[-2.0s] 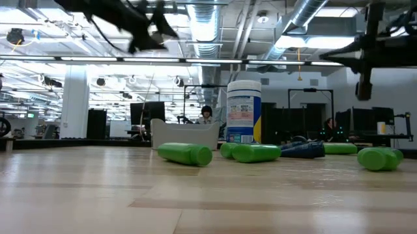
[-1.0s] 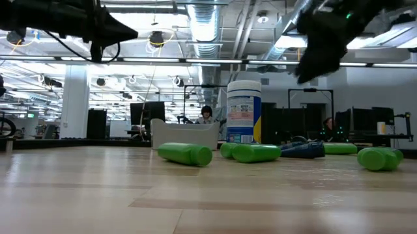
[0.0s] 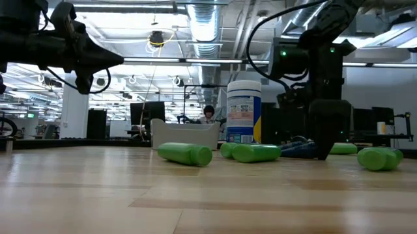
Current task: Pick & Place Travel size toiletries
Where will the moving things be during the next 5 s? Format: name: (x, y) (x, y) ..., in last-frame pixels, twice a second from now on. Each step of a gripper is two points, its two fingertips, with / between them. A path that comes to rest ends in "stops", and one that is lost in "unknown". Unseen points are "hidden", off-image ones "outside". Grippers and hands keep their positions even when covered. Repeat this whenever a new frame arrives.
dark blue toiletry tube: (300, 151) (296, 141) (261, 102) (209, 83) (191, 108) (189, 131) hidden hidden hidden hidden hidden
dark blue toiletry tube: (288, 148) (288, 148) (288, 148) (288, 148) (288, 148) (288, 148) (288, 148) (288, 148) (288, 148) (287, 148) (277, 123)
robot's right gripper: (323, 161)/(321, 158) (322, 158)/(321, 157) (272, 95)/(274, 98) (204, 81)/(208, 83) (193, 116)/(198, 116) (201, 108)/(207, 108) (252, 41)/(256, 45) (295, 73)/(297, 75) (296, 134)/(296, 133) (296, 154)/(295, 151) (293, 144)/(293, 143)

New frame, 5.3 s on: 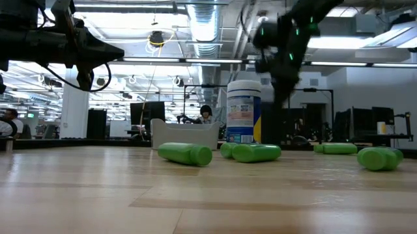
dark blue toiletry tube: (271, 108) (201, 74) (192, 114) (192, 127) (192, 135) stops
robot's right gripper: (273, 110)/(274, 110) (204, 81)/(208, 82) (198, 118)/(203, 117) (195, 112)/(206, 109) (231, 53)/(243, 55) (262, 85)/(278, 85) (244, 137)/(264, 138) (249, 154)/(263, 154) (228, 124)/(230, 124) (190, 70)/(191, 71) (194, 82)/(195, 82)

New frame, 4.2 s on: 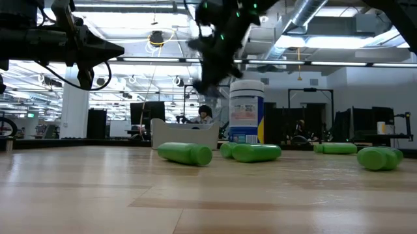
grey-blue toiletry tube: (207, 90) (205, 91) (203, 92) (203, 103) (192, 124) hidden hidden hidden hidden hidden hidden
robot's right gripper: (202, 90)/(204, 91) (194, 72)/(196, 72) (195, 87)/(196, 87) (194, 96)/(196, 96) (189, 110)/(195, 109) (211, 53)/(218, 55) (290, 92)/(294, 91) (315, 132)/(314, 129) (321, 147)/(319, 144) (323, 149)/(322, 147) (313, 132)/(313, 132)

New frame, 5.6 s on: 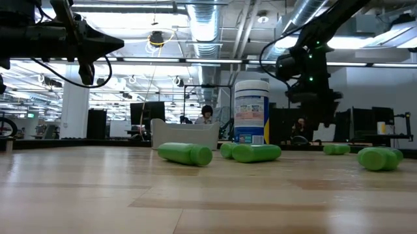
small green bottle: (337, 150) (337, 150) (337, 150) (337, 150) (337, 150) (336, 150) (313, 138) (348, 104) hidden hidden hidden
robot's right gripper: (316, 129)/(327, 126) (311, 127)/(333, 126) (310, 137)/(335, 135) (313, 148)/(340, 148) (312, 151)/(337, 153) (321, 152)/(333, 153) (317, 150)/(325, 151) (349, 102)/(357, 104) outside outside outside

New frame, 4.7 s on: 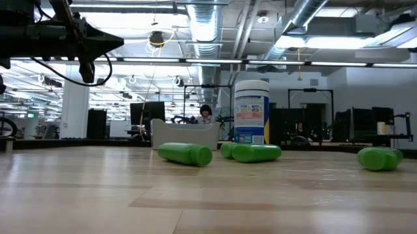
robot's left gripper: (124, 41)/(124, 41) (124, 41)/(124, 41) (124, 41)/(124, 41) (124, 41)/(124, 41) (124, 41)/(124, 41) (125, 42)/(125, 41) (127, 47)/(127, 47) (127, 46)/(127, 46) (125, 40)/(125, 40) (103, 3)/(103, 3) (104, 7)/(104, 6)
robot's right gripper: outside outside outside (403, 67)/(373, 86) (377, 107)/(332, 113) (402, 137)/(347, 139) (400, 181)/(349, 172) (374, 175)/(370, 175) (352, 134)/(340, 134) (386, 139)/(340, 138) outside/(363, 157)

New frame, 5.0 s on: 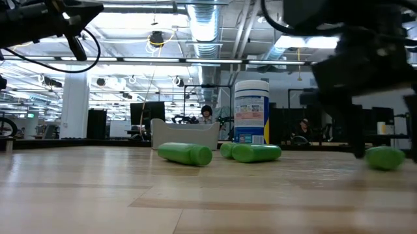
small green bottle: (384, 158) (388, 159) (387, 159) (388, 155) (387, 155) (385, 157) (378, 158) (375, 157) (374, 156) (384, 157) (398, 158)
robot's left gripper: (104, 7)/(104, 6) (113, 38)/(113, 38) (113, 56)/(113, 56) stops
robot's right gripper: outside/(363, 157) (411, 171)/(362, 163) (357, 93)/(369, 100) (402, 138)/outside (410, 175)/outside (394, 175)/outside (372, 172)/(398, 170) (388, 165)/(395, 164) (387, 112)/(371, 115) (376, 168)/(344, 160) (363, 169)/(362, 168)

